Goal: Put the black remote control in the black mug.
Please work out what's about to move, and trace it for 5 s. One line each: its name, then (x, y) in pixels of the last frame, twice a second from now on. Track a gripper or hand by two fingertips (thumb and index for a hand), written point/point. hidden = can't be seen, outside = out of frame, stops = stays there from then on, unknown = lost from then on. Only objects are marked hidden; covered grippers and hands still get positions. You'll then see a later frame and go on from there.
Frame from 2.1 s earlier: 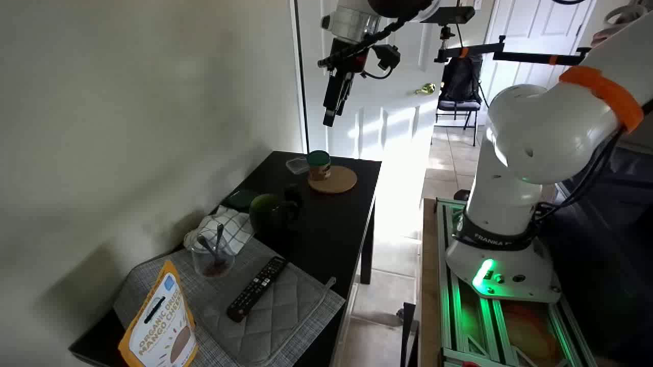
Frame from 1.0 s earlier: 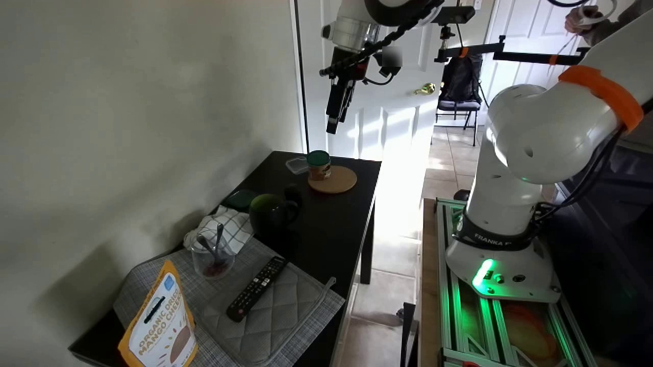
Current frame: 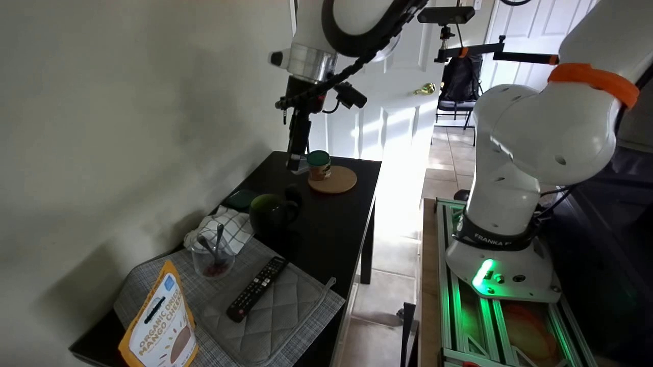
black remote control: (256, 288) (256, 288) (256, 288) (256, 288) (256, 288) (256, 288) (259, 288) (262, 288) (290, 252) (325, 206) (332, 168)
human hand: outside outside outside outside (590, 51)/(581, 57) (586, 49)/(576, 56) (586, 31)/(575, 38) (587, 8)/(575, 15) outside outside outside
gripper: (291, 155)/(292, 170) (284, 204)/(292, 220) (285, 221)/(300, 239) (271, 234)/(288, 256) (245, 266)/(265, 289) (256, 270)/(277, 289) (262, 278)/(273, 287) (265, 276)/(276, 285) (295, 259)/(310, 264) (337, 205)/(349, 211) (342, 159)/(349, 168)

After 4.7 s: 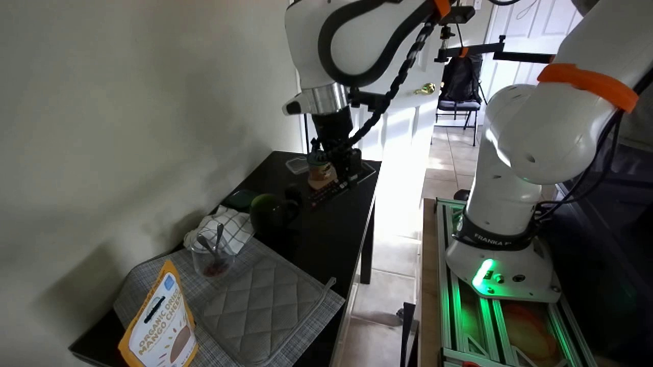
black remote control: (342, 185) (323, 153) (273, 145) (234, 178) (227, 176) (243, 171) (253, 165) (242, 165) (245, 171) (248, 176) (245, 178)
human hand: outside (539, 4)/(530, 10) (547, 33)/(537, 41) outside outside outside outside outside outside (614, 44)/(605, 54) (614, 40)/(604, 49)
gripper: (343, 180)/(353, 187) (330, 147)/(333, 157) (283, 145)/(281, 155) (244, 182)/(240, 194) (239, 179)/(233, 190) (257, 173)/(251, 184) (262, 164)/(254, 176) (250, 168)/(241, 179) (253, 175)/(243, 184) (257, 179)/(248, 189) (253, 182)/(245, 191)

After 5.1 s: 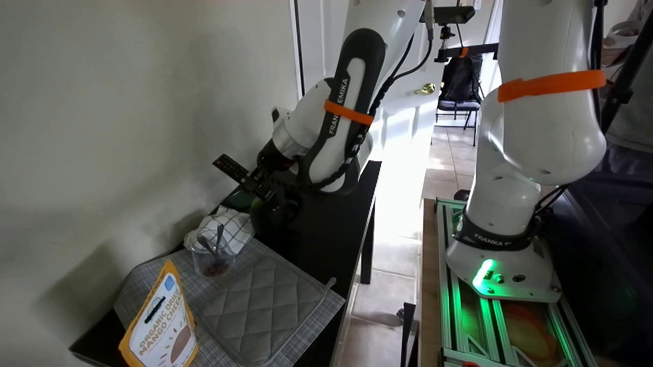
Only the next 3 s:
black remote control: (245, 178) (247, 182) (247, 186) (248, 191) (253, 199) (260, 206) (260, 206)
human hand: (614, 40)/(604, 48) (607, 52)/(596, 59) (609, 50)/(598, 57) (613, 46)/(601, 53) (612, 48)/(600, 55) (611, 48)/(600, 55) outside
gripper: (253, 181)/(244, 191) (253, 179)/(243, 188) (253, 190)/(244, 199) (252, 193)/(244, 203) (257, 196)/(249, 206) (264, 192)/(249, 211) (260, 169)/(244, 188)

